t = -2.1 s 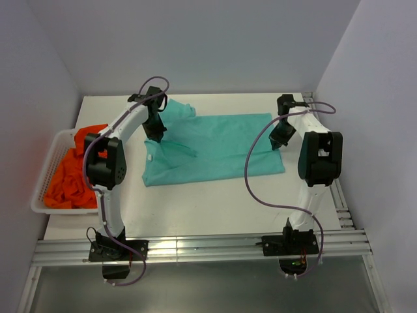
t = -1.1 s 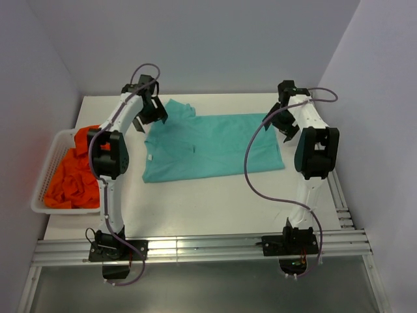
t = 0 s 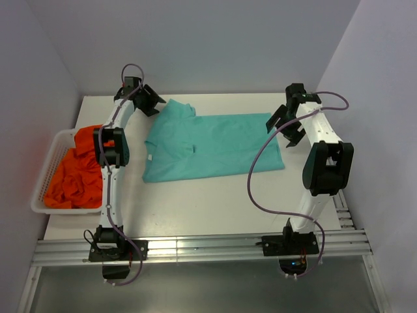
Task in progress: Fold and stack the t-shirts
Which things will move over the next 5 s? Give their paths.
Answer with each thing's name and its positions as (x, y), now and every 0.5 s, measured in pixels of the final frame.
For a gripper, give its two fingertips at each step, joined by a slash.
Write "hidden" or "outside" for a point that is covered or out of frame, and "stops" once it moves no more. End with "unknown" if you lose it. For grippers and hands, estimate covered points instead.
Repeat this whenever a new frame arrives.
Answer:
robot's left gripper: (159, 112)/(166, 103) (168, 116)/(169, 115) (167, 119)/(167, 119) (166, 122)/(166, 122) (166, 122)/(166, 122) (163, 123)/(164, 122) (134, 114)/(149, 100) (142, 175)/(159, 162) (146, 184)/(162, 173) (155, 178)/(157, 176) (156, 177)/(156, 177)
robot's right gripper: (270, 133)/(287, 146) (267, 117)/(282, 129) (263, 104)/(274, 117) (258, 106)/(266, 115) (258, 116)/(258, 116) (273, 112)/(277, 117) (284, 113)/(294, 122) (273, 162)/(281, 170) (271, 160)/(279, 167) (275, 167)/(275, 167) (277, 169)/(277, 169)

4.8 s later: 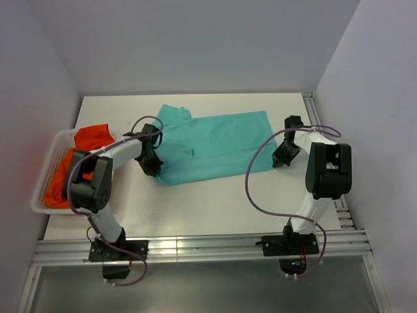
teal t-shirt: (210, 146) (214, 158) (211, 167) (208, 175) stops
robot's left gripper: (157, 176)/(157, 176) (154, 181)/(154, 181) (141, 201)/(153, 194) (143, 145)/(163, 134) (153, 135)/(167, 127) (157, 130)/(168, 123) (171, 129)/(172, 129) (171, 130)/(171, 130) (171, 131)/(171, 131) (171, 131)/(171, 131) (167, 132)/(167, 132)
robot's right gripper: (275, 167)/(275, 167) (280, 182)/(280, 182) (278, 193)/(293, 206) (279, 155)/(294, 172) (275, 148)/(290, 162) (275, 153)/(291, 167) (272, 151)/(287, 164) (269, 133)/(283, 144) (271, 140)/(277, 145) (275, 143)/(275, 143) (277, 131)/(277, 131)

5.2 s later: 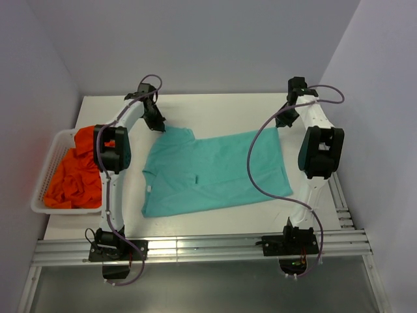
teal t-shirt: (213, 171) (213, 172) (213, 173) (213, 177) (214, 182) stops
robot's left gripper: (165, 131)/(165, 131) (160, 122)/(160, 122) (157, 138)/(157, 138) (157, 151)/(157, 151) (157, 171)/(157, 171) (145, 188)/(165, 177) (172, 166)/(176, 164) (176, 169)/(176, 169) (178, 174)/(178, 174) (190, 190)/(190, 190) (179, 186)/(185, 184)
robot's right gripper: (278, 127)/(278, 127) (279, 127)/(279, 127) (280, 135)/(280, 135) (281, 145)/(281, 145) (284, 158)/(284, 158) (278, 155)/(291, 170) (279, 145)/(287, 155) (281, 149)/(282, 151) (280, 151)/(282, 153) (281, 154)/(282, 155) (279, 147)/(282, 151)

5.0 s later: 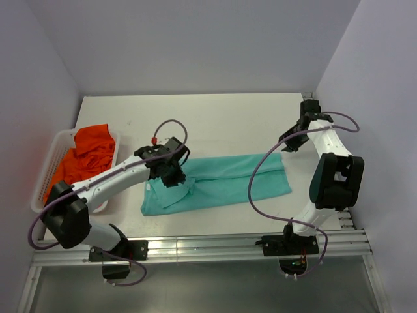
teal t-shirt: (214, 185) (214, 185) (215, 183) (216, 178) (218, 170) (216, 169) (216, 168) (216, 168) (216, 168) (215, 168) (207, 164)
robot's left gripper: (178, 184)/(182, 182) (173, 190)/(173, 190) (174, 192)/(174, 192) (176, 179)/(176, 179) (189, 137)/(189, 137) (192, 133)/(194, 131) (169, 105)/(187, 96) (185, 199)/(203, 196) (194, 201)/(211, 198) (210, 196)/(210, 196) (179, 189)/(179, 189)
robot's right gripper: (279, 145)/(282, 149) (268, 143)/(269, 143) (263, 162)/(263, 162) (260, 177)/(260, 177) (243, 205)/(243, 205) (193, 192)/(193, 192) (185, 161)/(198, 160) (226, 135)/(238, 138) (231, 136)/(242, 139) (237, 139)/(247, 143) (237, 139)/(247, 142)

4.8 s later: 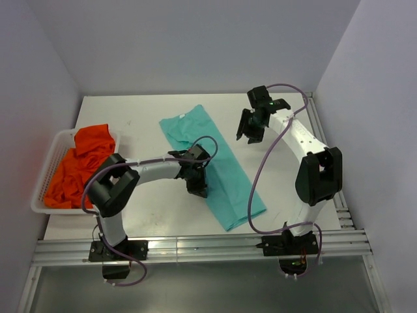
teal t-shirt: (214, 168) (200, 159) (195, 149) (195, 149) (195, 149) (195, 149) (195, 149) (195, 149) (195, 149) (193, 150) (192, 147)
robot's left gripper: (206, 196)/(206, 196) (170, 183)/(170, 183) (171, 168)/(181, 165) (158, 169)/(174, 163) (162, 217)/(176, 213) (164, 209)/(180, 204) (166, 204)/(180, 199) (169, 200)/(182, 195) (176, 196)/(178, 195) (173, 198)/(173, 198) (173, 188)/(173, 188)
robot's right gripper: (238, 139)/(248, 142) (236, 138)/(246, 141) (239, 138)/(250, 142) (242, 151)/(254, 155) (230, 190)/(240, 193) (216, 195)/(226, 198) (214, 194)/(224, 197) (213, 198)/(222, 200) (215, 200)/(218, 201) (219, 197)/(219, 197) (216, 176)/(216, 176)

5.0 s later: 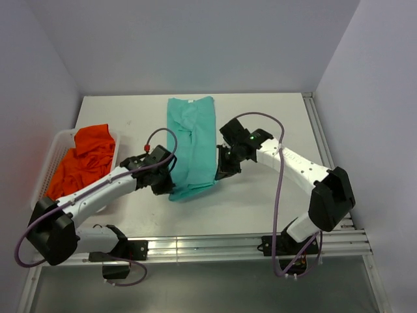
teal t-shirt: (192, 147) (192, 136) (193, 135) (190, 134) (189, 134) (189, 134) (189, 134) (189, 134) (189, 134) (192, 137) (192, 147)
robot's left gripper: (172, 190)/(172, 190) (175, 161)/(175, 161) (178, 150)/(178, 150) (158, 131)/(173, 119) (144, 155)/(160, 143) (151, 171)/(166, 159) (158, 168)/(169, 159) (162, 166)/(171, 158) (168, 162)/(168, 162) (167, 163)/(167, 163) (161, 166)/(161, 166)
robot's right gripper: (216, 178)/(216, 178) (209, 160)/(209, 160) (208, 144)/(208, 144) (212, 115)/(226, 127) (223, 139)/(239, 150) (215, 155)/(231, 164) (204, 159)/(219, 165) (204, 163)/(214, 166) (209, 163)/(210, 164) (215, 168)/(215, 168) (224, 162)/(224, 162)

